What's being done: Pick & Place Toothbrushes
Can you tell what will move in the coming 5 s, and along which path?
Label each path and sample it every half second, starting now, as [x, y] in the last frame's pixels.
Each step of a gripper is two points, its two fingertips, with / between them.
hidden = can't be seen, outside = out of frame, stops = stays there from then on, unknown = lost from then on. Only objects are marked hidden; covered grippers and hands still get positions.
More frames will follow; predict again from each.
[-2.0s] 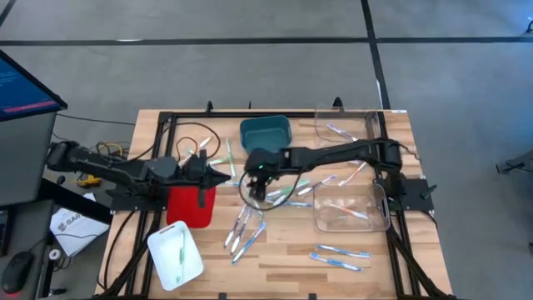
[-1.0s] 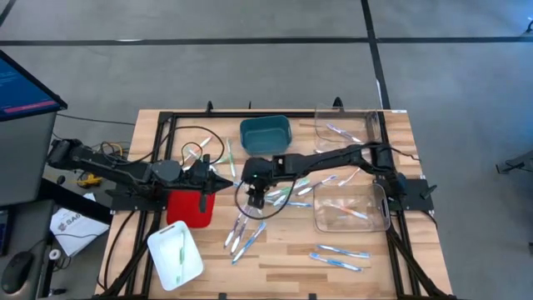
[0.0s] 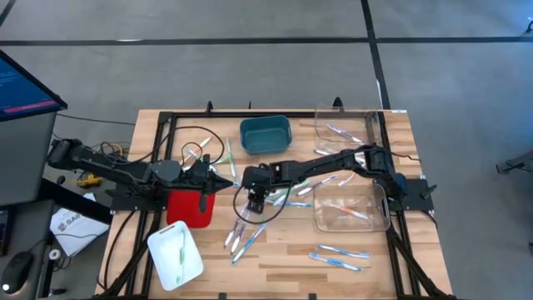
robot's left gripper: [234, 184]/[234, 184] [234, 184]/[234, 184] [234, 184]/[234, 184] [233, 181]/[233, 181] [233, 181]/[233, 181] [233, 184]/[233, 184] [234, 185]/[234, 185] [236, 191]/[236, 191] [235, 194]/[235, 194] [241, 200]/[241, 200] [243, 201]/[243, 201]
robot's right gripper: [249, 197]/[251, 189] [249, 197]/[251, 189] [249, 197]/[251, 189] [249, 204]/[251, 195] [249, 205]/[251, 196] [249, 208]/[250, 199] [248, 210]/[248, 201] [248, 213]/[248, 205] [249, 216]/[249, 209] [239, 223]/[239, 217] [247, 228]/[245, 221]

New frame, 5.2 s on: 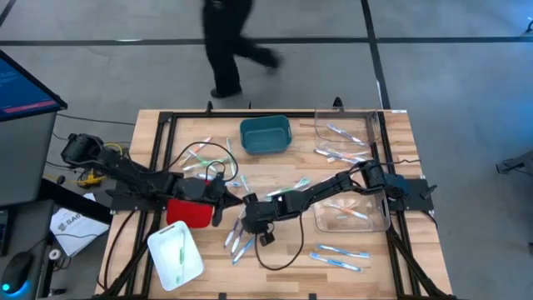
purple and white toothbrush: [236, 226] [236, 226] [236, 226] [236, 226] [236, 226] [236, 226] [236, 226] [238, 224] [239, 212] [236, 192] [236, 175]
robot's left gripper: [243, 202]/[243, 202] [243, 203]/[243, 203] [238, 211]/[238, 211] [233, 213]/[233, 213] [230, 217]/[230, 217] [236, 218]/[236, 219] [232, 218]/[235, 227] [233, 217]/[236, 224] [233, 217]/[233, 217] [232, 190]/[232, 190] [230, 178]/[231, 178]
robot's right gripper: [247, 228]/[244, 222] [246, 229]/[244, 222] [246, 231]/[243, 221] [246, 229]/[243, 220] [252, 228]/[250, 220] [251, 222]/[250, 217] [256, 218]/[256, 213] [257, 217]/[257, 214] [258, 218]/[257, 215] [258, 219]/[257, 216] [248, 214]/[248, 211]

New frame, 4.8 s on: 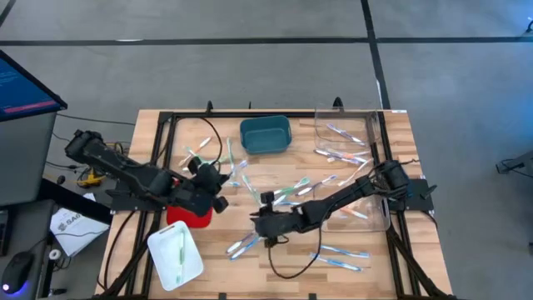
purple and white toothbrush: [232, 172] [241, 179] [240, 206] [236, 204] [244, 199] [248, 198] [249, 198] [250, 195] [254, 178] [264, 152] [298, 111]
robot's left gripper: [228, 176]/[228, 176] [237, 178]/[237, 178] [242, 201]/[242, 201] [237, 202]/[237, 202] [246, 197]/[246, 198] [250, 194]/[250, 195] [250, 194]/[250, 195] [250, 194]/[250, 196] [243, 168]/[247, 178] [230, 152]/[239, 165] [230, 155]/[238, 168]
robot's right gripper: [251, 219]/[251, 216] [264, 182]/[264, 178] [272, 196]/[271, 192] [248, 207]/[245, 190] [246, 211]/[243, 188] [246, 210]/[242, 187] [245, 207]/[243, 190] [244, 198]/[243, 196] [244, 185]/[244, 184] [264, 144]/[265, 143] [315, 102]/[316, 101]

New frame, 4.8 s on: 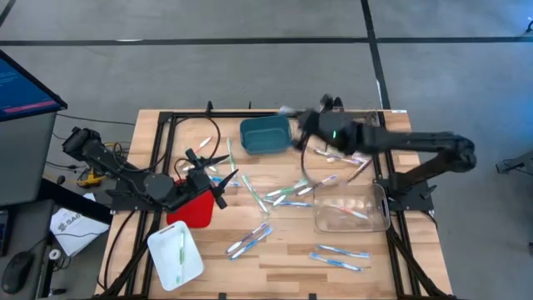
purple and white toothbrush: [283, 114] [321, 105] [335, 122] [343, 130] stops
robot's left gripper: [230, 155]/[238, 168] [231, 156]/[239, 169] [231, 162]/[238, 176] [231, 161]/[239, 174] [232, 162]/[239, 176] [232, 162]/[239, 176] [232, 162]/[239, 176] [231, 164]/[238, 178] [231, 167]/[237, 181] [230, 167]/[237, 181] [235, 165]/[241, 180]
robot's right gripper: [294, 111]/[295, 110] [324, 106]/[324, 105] [335, 118]/[336, 118] [343, 123]/[343, 123] [343, 124]/[346, 120] [338, 120]/[345, 112] [319, 112]/[326, 102] [299, 140]/[304, 129] [270, 174]/[270, 160] [262, 164]/[262, 150] [263, 171]/[262, 158]

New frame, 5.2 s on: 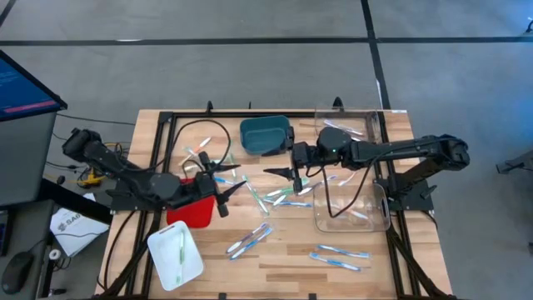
green and white toothbrush: [288, 189] [288, 189] [288, 189] [288, 189] [288, 189] [288, 190] [288, 190] [283, 182] [271, 163] [253, 167] [244, 188]
robot's left gripper: [242, 166]/[248, 180] [250, 165]/[253, 177] [262, 162]/[264, 172] [278, 173]/[279, 183] [281, 188]/[282, 197] [280, 192]/[281, 201] [280, 193]/[280, 194] [279, 190]/[279, 190] [260, 169]/[260, 170] [244, 175]/[244, 176] [239, 190]/[238, 191]
robot's right gripper: [263, 170]/[262, 157] [267, 176]/[265, 163] [276, 178]/[273, 164] [281, 180]/[278, 167] [283, 183]/[280, 170] [284, 183]/[281, 170] [284, 183]/[281, 170] [285, 185]/[281, 171] [289, 196]/[285, 181] [287, 168]/[285, 154] [286, 171]/[283, 158]

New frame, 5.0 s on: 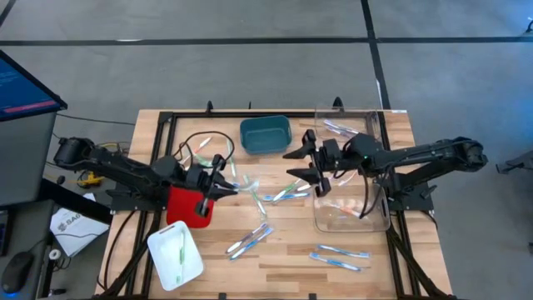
green and white toothbrush: [244, 188] [250, 193] [256, 210] [249, 217] [242, 225] [252, 217] [261, 224] [270, 221] [278, 215] stops
robot's left gripper: [239, 190]/[238, 191] [243, 188]/[243, 189] [243, 201]/[243, 202] [228, 217]/[227, 219] [237, 220]/[237, 221] [242, 212]/[242, 213] [244, 215]/[244, 215] [257, 210]/[257, 211] [260, 203]/[260, 204] [260, 204]/[260, 205] [257, 197]/[258, 202]
robot's right gripper: [286, 171]/[283, 158] [271, 180]/[266, 175] [269, 195]/[267, 194] [265, 197]/[263, 188] [256, 208]/[254, 198] [255, 193]/[252, 189] [261, 206]/[265, 206] [263, 212]/[267, 213] [264, 211]/[268, 212] stops

